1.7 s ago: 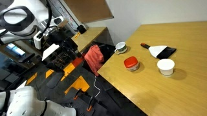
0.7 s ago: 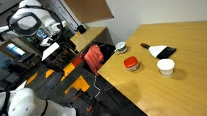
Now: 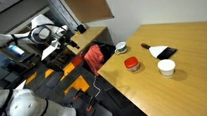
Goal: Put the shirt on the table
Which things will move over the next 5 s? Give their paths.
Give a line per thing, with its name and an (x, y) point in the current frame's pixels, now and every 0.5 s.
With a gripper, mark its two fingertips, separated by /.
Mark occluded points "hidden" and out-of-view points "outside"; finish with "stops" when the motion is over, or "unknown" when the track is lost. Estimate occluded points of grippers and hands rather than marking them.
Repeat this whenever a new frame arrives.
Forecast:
gripper: (79, 48)/(74, 47) (79, 48)/(75, 46) (79, 46)/(75, 44) (83, 47)/(80, 45) (85, 48)/(82, 46) (83, 50)/(79, 48) (83, 50)/(79, 48) (84, 51)/(81, 49) (87, 50)/(83, 49) (89, 50)/(86, 49) (91, 51)/(87, 50)

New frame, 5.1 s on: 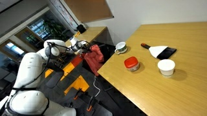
coral red shirt: (94, 59) (94, 59) (94, 58) (92, 56) (91, 53) (90, 52) (91, 48) (92, 46) (93, 47) (102, 60) (113, 72)
gripper: (91, 51)/(88, 50) (91, 51)/(90, 51) (91, 51)/(90, 51) (89, 49)/(88, 49) (85, 45)/(85, 44) (85, 42)/(84, 41) (84, 39)/(84, 39) (84, 36)/(84, 36) (84, 35)/(84, 35) (85, 38)/(85, 37) (83, 34)/(83, 33)

